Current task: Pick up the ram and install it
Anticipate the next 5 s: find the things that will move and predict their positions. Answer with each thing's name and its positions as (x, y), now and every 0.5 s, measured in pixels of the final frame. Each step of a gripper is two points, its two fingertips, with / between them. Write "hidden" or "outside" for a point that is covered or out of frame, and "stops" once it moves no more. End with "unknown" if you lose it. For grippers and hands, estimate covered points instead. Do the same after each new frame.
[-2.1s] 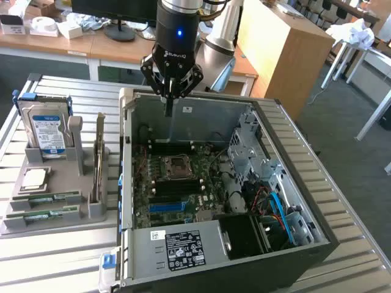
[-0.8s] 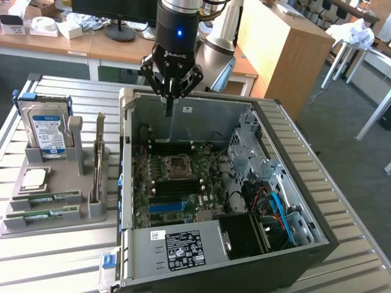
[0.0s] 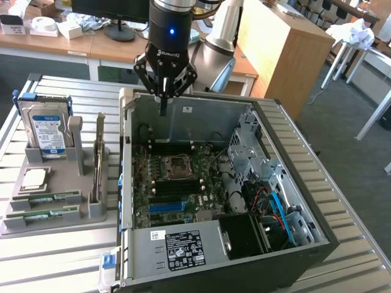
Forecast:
black Robotiq gripper: (161, 116)/(165, 116) (157, 116)/(161, 116) (151, 115)/(155, 115) (145, 114)/(149, 114) (139, 114)/(143, 114) (134, 113)/(138, 113) (128, 113)/(132, 113) (123, 113)/(127, 113) (117, 112)/(121, 112) (111, 112)/(116, 112) (106, 112)/(110, 112)

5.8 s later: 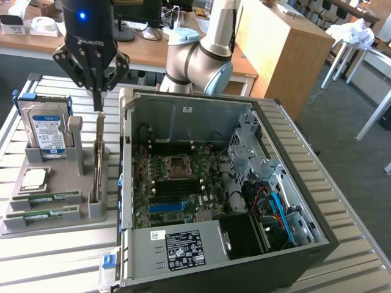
black Robotiq gripper: (97, 111)/(101, 111) (92, 111)/(96, 111) (87, 111)/(91, 111) (81, 110)/(86, 110) (76, 110)/(80, 110) (69, 110)/(74, 110) (63, 110)/(68, 110) (57, 110)/(62, 110) (50, 110)/(56, 110) (43, 110)/(49, 110) (37, 110)/(42, 110)

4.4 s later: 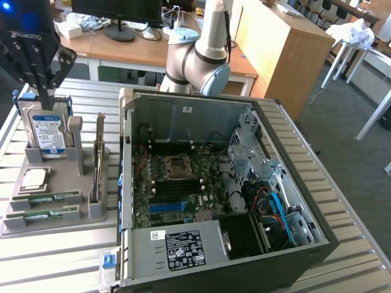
black Robotiq gripper: (45, 110)/(50, 110) (38, 110)/(43, 110) (33, 110)/(39, 110) (31, 110)/(37, 110) (31, 110)/(37, 110) (30, 112)/(36, 112) (29, 113)/(35, 113) (28, 115)/(35, 115) (27, 118)/(33, 118) (26, 121)/(32, 121) (25, 123)/(31, 123)

